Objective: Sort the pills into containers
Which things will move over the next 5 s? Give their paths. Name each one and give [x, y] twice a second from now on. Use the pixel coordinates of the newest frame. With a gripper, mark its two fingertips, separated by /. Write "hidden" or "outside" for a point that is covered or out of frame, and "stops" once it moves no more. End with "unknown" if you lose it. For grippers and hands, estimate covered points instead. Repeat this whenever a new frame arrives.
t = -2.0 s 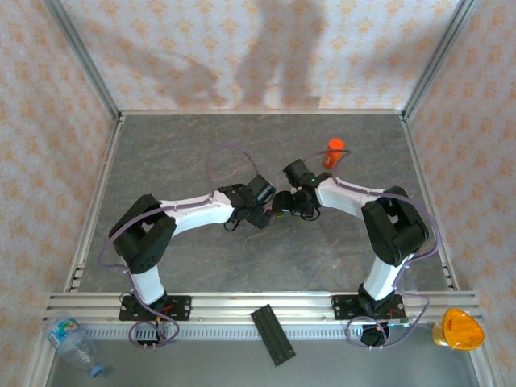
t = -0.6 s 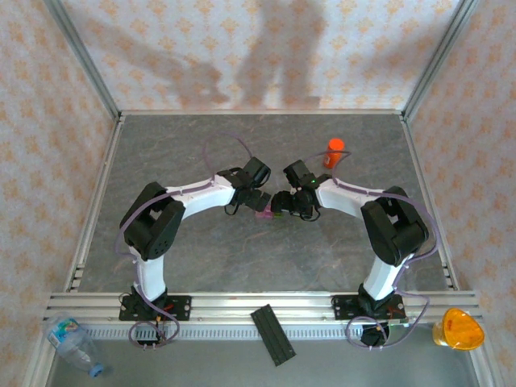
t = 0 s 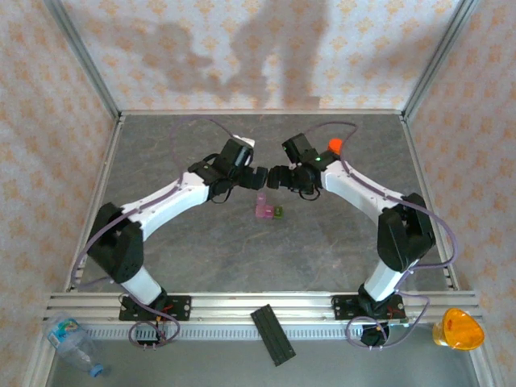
orange pill bottle: [332, 156] [332, 156] [332, 156] [332, 156] [332, 156] [331, 157] [308, 158] [286, 158] [266, 162] [257, 168] [257, 168]
robot's left gripper: [232, 165]/[260, 173] [208, 153]/[238, 157] [195, 159]/[225, 157] [202, 163]/[231, 161] [205, 164]/[233, 163] [209, 164]/[237, 165] [230, 159]/[253, 174] [254, 157]/[272, 182] [252, 149]/[271, 172] [257, 151]/[273, 173] [257, 156]/[272, 177]
robot's right gripper: [273, 184]/[296, 187] [312, 140]/[340, 148] [325, 133]/[349, 141] [323, 144]/[343, 149] [324, 154]/[339, 158] [324, 155]/[336, 158] [289, 143]/[302, 145] [282, 149]/[293, 151] [270, 162]/[282, 163] [259, 172]/[270, 172] [260, 171]/[271, 171]

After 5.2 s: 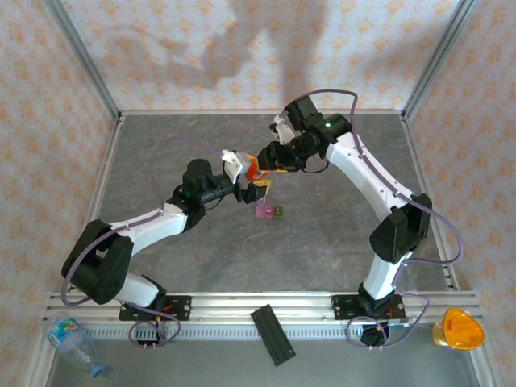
orange pill bottle: [258, 168] [256, 168] [255, 168] [257, 168] [259, 168] [260, 163] [260, 158] [259, 156] [259, 156] [264, 154] [259, 155]
orange bottle cap: hidden hidden hidden hidden [268, 164] [268, 155] [267, 148] [265, 146] [265, 147] [268, 143] [264, 144]
robot's left gripper: [256, 160]/[270, 180] [259, 161]/[271, 179] [261, 162]/[271, 177] [261, 163]/[270, 177] [262, 167]/[271, 178] [259, 165]/[268, 174] [260, 158]/[270, 168] [261, 154]/[271, 164] [261, 154]/[271, 164] [267, 154]/[275, 162] [256, 155]/[267, 165]
robot's right gripper: [260, 169]/[271, 169] [259, 172]/[270, 172] [259, 172]/[270, 173] [259, 171]/[270, 173] [260, 168]/[276, 171] [284, 147]/[302, 154] [268, 135]/[287, 146] [259, 138]/[277, 147] [261, 142]/[272, 145] [263, 140]/[275, 139] [271, 125]/[289, 136]

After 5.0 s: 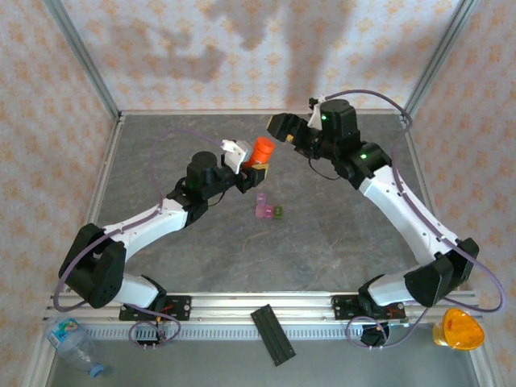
robot's right gripper: [270, 125]/[289, 136] [252, 137]/[272, 146] [258, 140]/[268, 144] [264, 139]/[271, 139] [278, 124]/[295, 135] [259, 133]/[277, 145] [258, 143]/[269, 149] [259, 148]/[268, 148] [264, 131]/[282, 136] [267, 130]/[286, 143] [257, 140]/[276, 152]

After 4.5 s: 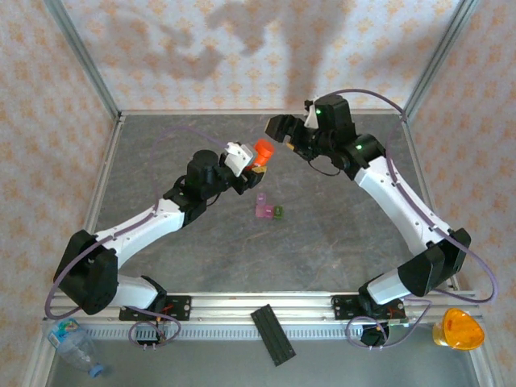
robot's right gripper: [268, 130]/[287, 142] [257, 140]/[276, 152] [261, 146]/[272, 153] [262, 151]/[270, 152] [265, 141]/[282, 145] [262, 138]/[281, 151] [258, 147]/[270, 155] [261, 151]/[270, 153] [261, 146]/[276, 147] [272, 134]/[290, 149] [257, 138]/[275, 151]

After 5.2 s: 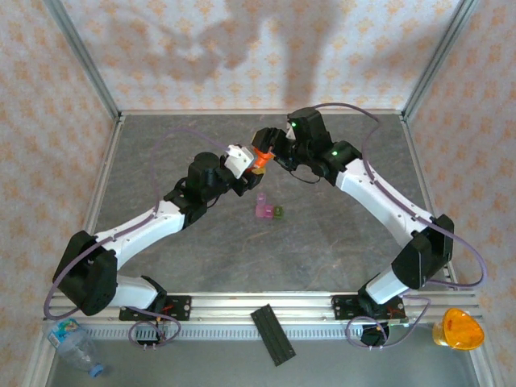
robot's left gripper: [252, 157]/[263, 168] [255, 158]/[265, 169] [260, 163]/[269, 174] [255, 158]/[266, 169] [255, 159]/[265, 170] [255, 159]/[265, 170] [255, 159]/[265, 170] [259, 160]/[268, 172] [260, 161]/[269, 172] [255, 158]/[266, 168] [256, 156]/[266, 167]
robot's right gripper: [255, 143]/[271, 154] [261, 146]/[271, 151] [262, 153]/[270, 151] [273, 133]/[291, 141] [260, 143]/[279, 155] [260, 145]/[273, 153] [261, 146]/[270, 150] [265, 147]/[271, 146] [265, 143]/[277, 143] [271, 135]/[289, 148] [260, 142]/[278, 152]

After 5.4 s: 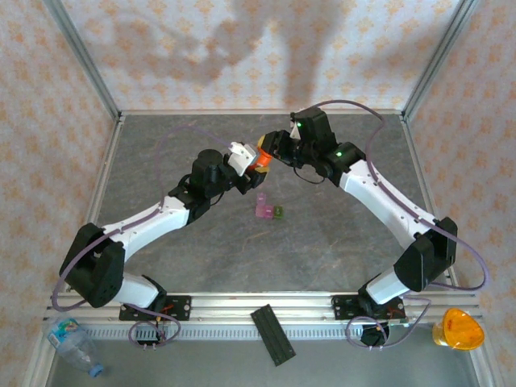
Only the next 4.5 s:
orange bottle cap: [266, 148] [271, 149] [272, 149] [270, 149] [268, 148] [268, 148] [268, 149] [268, 146] [272, 138] [285, 130]
robot's left gripper: [256, 156]/[267, 167] [263, 157]/[272, 168] [265, 160]/[273, 171] [265, 159]/[273, 170] [257, 158]/[267, 168] [257, 156]/[267, 167] [257, 157]/[267, 168] [261, 159]/[270, 170] [267, 157]/[273, 165] [264, 168]/[270, 177]
robot's right gripper: [264, 145]/[272, 149] [272, 146]/[279, 147] [272, 148]/[278, 148] [272, 147]/[278, 147] [279, 131]/[297, 141] [261, 141]/[282, 153] [265, 145]/[274, 150] [268, 147]/[276, 148] [270, 139]/[276, 139] [288, 126]/[295, 127]

